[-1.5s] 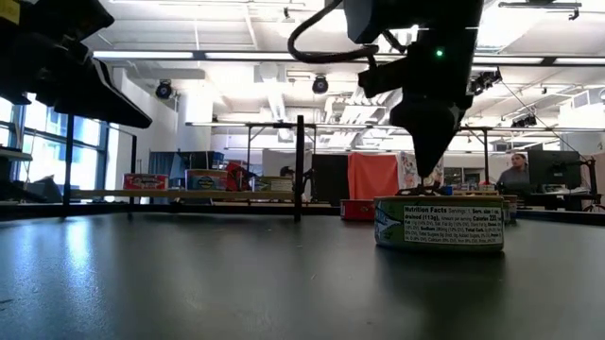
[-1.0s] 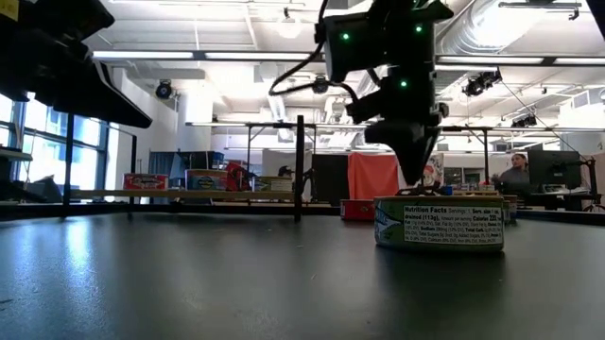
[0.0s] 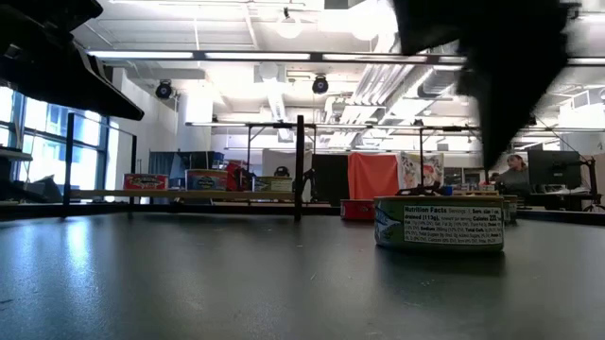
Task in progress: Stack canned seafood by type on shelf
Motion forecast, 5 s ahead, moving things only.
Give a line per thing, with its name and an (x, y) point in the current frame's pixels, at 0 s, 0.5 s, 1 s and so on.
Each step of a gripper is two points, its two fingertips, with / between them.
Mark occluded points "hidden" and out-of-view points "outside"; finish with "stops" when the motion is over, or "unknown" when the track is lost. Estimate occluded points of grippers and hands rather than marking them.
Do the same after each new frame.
green tuna can: (439, 223) (360, 221) (282, 219) (221, 217) (228, 216) (233, 215) (236, 215) (240, 215) (240, 215) (244, 215) (247, 207)
left gripper: (140, 119)/(143, 114) (146, 138)/(150, 133) (153, 156)/(158, 152) (158, 167)/(164, 163) (158, 149)/(164, 144) (159, 146)/(171, 139) (161, 203)/(183, 194) (167, 208)/(175, 199) (178, 175)/(197, 168) (205, 196)/(221, 187) (226, 199)/(230, 189)
right gripper: (486, 170)/(491, 167) (412, 181)/(417, 179) (337, 193)/(344, 191) (279, 199)/(287, 197) (286, 181)/(294, 179) (296, 166)/(303, 164) (299, 165)/(308, 165) (282, 181)/(296, 181) (269, 195)/(294, 194) (264, 193)/(292, 193) (262, 191)/(290, 191)

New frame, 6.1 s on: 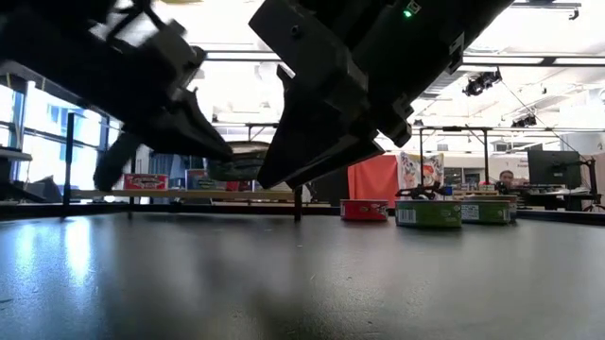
green tuna can: (241, 161) (258, 157) (264, 173) (266, 183) stops
left gripper: (230, 159)/(222, 151) (251, 152)/(251, 146) (257, 167)/(260, 161) (261, 169)/(267, 161) (247, 141)/(251, 131) (194, 108)/(198, 103) (158, 86)/(163, 78) (158, 97)/(163, 89) (161, 103)/(166, 96) stops
right gripper: (262, 187)/(290, 186) (262, 187)/(290, 186) (262, 187)/(290, 186) (262, 187)/(290, 186) (261, 187)/(290, 186) (291, 84)/(320, 89) outside outside outside outside outside

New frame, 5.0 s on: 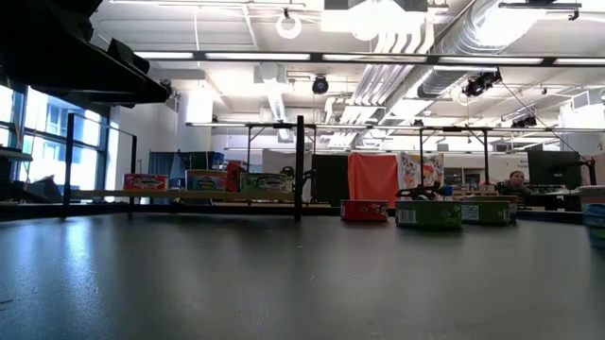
blue and pink seafood can: (602, 217) (508, 216) (333, 185) (180, 184) (111, 184) (135, 166) (160, 148) (184, 129) (198, 155) (201, 168) (201, 178)
left gripper: (164, 101)/(168, 94) (167, 98)/(172, 91) (134, 42)/(139, 35) (116, 65)/(121, 57) (112, 107)/(144, 98) (140, 110)/(158, 105) (168, 114)/(171, 111) (196, 118)/(185, 118) (207, 145)/(198, 145) (210, 156)/(200, 159) (215, 146)/(204, 160)
right gripper: outside (497, 199)/(492, 185) (296, 201)/(307, 191) (250, 144)/(246, 136) (256, 152)/(251, 144) (257, 155)/(252, 147) (258, 158)/(253, 150) stops

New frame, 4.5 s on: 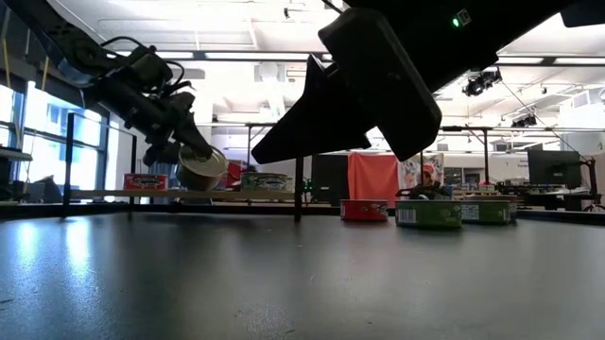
red seafood can: hidden hidden hidden hidden hidden hidden hidden hidden (13, 213) (32, 214) (87, 210)
left gripper: (210, 156)/(200, 159) (215, 146)/(204, 160) (209, 144)/(212, 135) (191, 169)/(194, 166) (185, 144)/(188, 142) (150, 92)/(154, 87) (102, 127)/(110, 122) (53, 163)/(66, 157) (5, 198)/(23, 192) (2, 198)/(15, 193) (40, 213)/(53, 197)
right gripper: (258, 162)/(252, 154) (258, 162)/(252, 154) (261, 166)/(254, 158) (261, 166)/(254, 158) (261, 166)/(254, 158) (257, 161)/(251, 153) (256, 162)/(250, 154) (255, 163)/(249, 154) (253, 163)/(248, 155) (190, 159)/(185, 150) (155, 212)/(156, 201)

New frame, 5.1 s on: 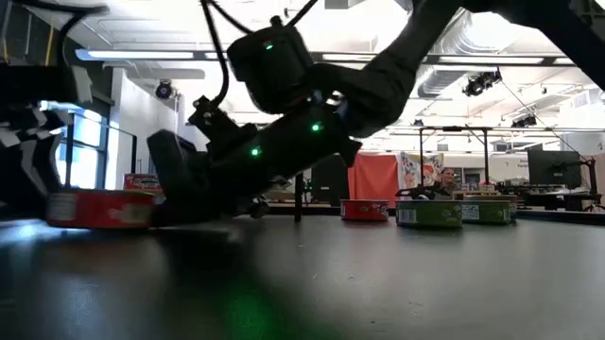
red seafood can: (100, 209) (125, 210) (130, 210) (125, 208) (112, 207) (108, 207) (109, 202) (124, 181) (124, 199) (124, 206) (125, 206)
left gripper: (50, 216)/(62, 198) (89, 175)/(97, 165) (132, 154)/(139, 149) (137, 197)/(147, 193) (159, 187)/(168, 182) (124, 207)/(130, 194) (101, 194)/(107, 187) (117, 164)/(125, 160) (139, 168)/(148, 164) (160, 181)/(169, 175) (158, 204)/(171, 191)
right gripper: (149, 225)/(151, 213) (160, 231)/(158, 222) (174, 235)/(170, 226) stops

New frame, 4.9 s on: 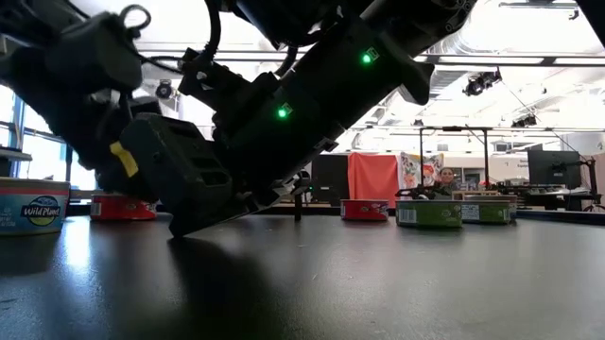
blue Wild Planet can: (19, 207) (15, 207) (10, 204) (4, 202) stops
left gripper: (161, 204)/(174, 191) (147, 204)/(161, 193) (149, 195)/(163, 186) (152, 186)/(165, 180) (149, 181)/(163, 176) (141, 202)/(158, 190) (141, 209)/(155, 195) (134, 204)/(144, 192) (132, 190)/(138, 186) (151, 197)/(159, 195) (157, 158)/(165, 153)
right gripper: (175, 236)/(170, 228) (175, 236)/(170, 228) (175, 236)/(170, 228) (174, 236)/(169, 228) (174, 236)/(169, 228) (174, 236)/(169, 228) (172, 236)/(168, 227) (170, 235)/(165, 226) (164, 218)/(160, 210) (139, 140)/(136, 130) (199, 104)/(194, 95)

